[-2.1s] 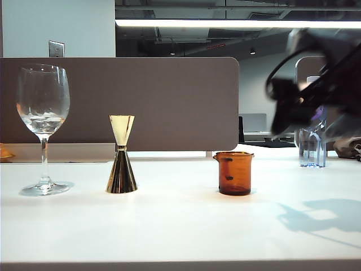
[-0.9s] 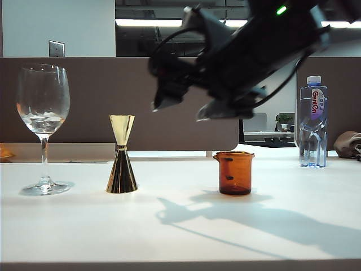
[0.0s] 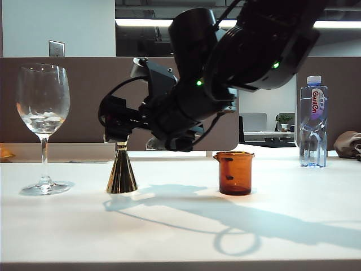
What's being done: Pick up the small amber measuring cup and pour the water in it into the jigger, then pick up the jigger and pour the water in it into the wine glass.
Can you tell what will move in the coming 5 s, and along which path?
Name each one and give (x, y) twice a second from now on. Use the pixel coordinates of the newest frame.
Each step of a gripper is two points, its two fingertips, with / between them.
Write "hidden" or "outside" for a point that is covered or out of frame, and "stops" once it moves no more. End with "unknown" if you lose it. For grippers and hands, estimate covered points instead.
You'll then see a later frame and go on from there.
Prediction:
gold double-cone jigger: (121, 154) (121, 154) (121, 154) (121, 154) (121, 153) (123, 150) (132, 128) (141, 96) (136, 66) (130, 39) (120, 44)
robot's right gripper: (101, 137)/(142, 146) (93, 148)/(134, 155) (98, 154)/(128, 159) (102, 150)/(125, 154) (108, 144)/(118, 146) (110, 146)/(116, 147) (118, 127)/(123, 127) (129, 93)/(134, 94) (121, 42)/(126, 43) (116, 35)/(121, 36) (108, 40)/(113, 41)

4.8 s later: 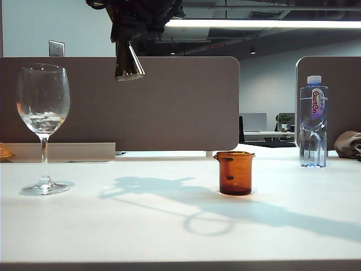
gold double-cone jigger: (124, 42) (112, 49) (108, 63) (106, 67) (104, 73) (107, 88) (95, 71) (88, 57) (98, 44) (96, 53) (94, 64)
robot's right gripper: (110, 36)/(115, 36) (99, 44)/(104, 44) (92, 55)/(97, 55) (90, 66)/(95, 66) (88, 69)/(93, 69) (89, 86)/(94, 85) (78, 68)/(84, 68) (72, 49)/(77, 50) (86, 36)/(91, 37) (83, 47)/(88, 48) (79, 58)/(84, 59)

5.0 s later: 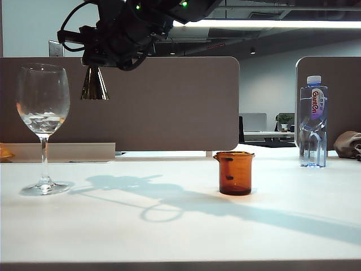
gold double-cone jigger: (94, 64) (89, 69) (85, 72) (86, 75) (89, 70) (87, 48) (85, 39) (96, 44) (88, 39) (143, 34) (160, 6)
robot's right gripper: (79, 58)/(84, 59) (73, 64)/(78, 63) (69, 67)/(74, 65) (70, 72)/(74, 69) (72, 69)/(75, 66) (72, 41)/(75, 37) (71, 32)/(72, 27) (83, 39)/(84, 34) (73, 33)/(74, 28) (135, 42)/(140, 42) (150, 1)/(155, 2)

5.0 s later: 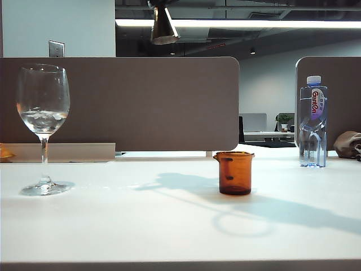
gold double-cone jigger: (160, 6) (201, 26) (192, 83) (170, 125) (162, 137) (154, 150) (151, 154) stops
robot's right gripper: (150, 1)/(155, 2) outside (174, 75)/(178, 76) (148, 115)/(152, 116) (135, 146)/(140, 147) (137, 150)/(146, 150) (118, 156)/(153, 158) (124, 138)/(166, 141) (136, 143)/(180, 142) (188, 100)/(222, 104) (260, 79)/(261, 79)

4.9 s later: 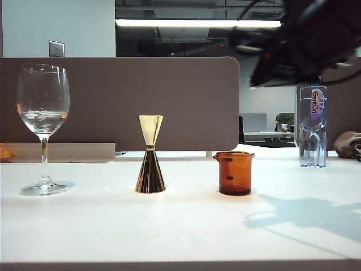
robot's right gripper: (248, 79)/(248, 79) (288, 70)/(288, 70) (321, 61)/(321, 61) (353, 104)/(354, 104) outside outside outside outside stops

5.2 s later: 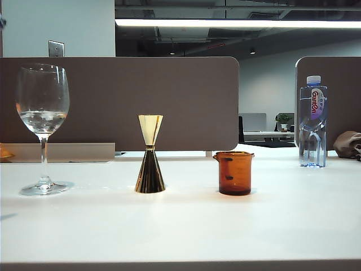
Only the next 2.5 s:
robot's left gripper: (6, 34)/(6, 34) outside outside outside outside outside

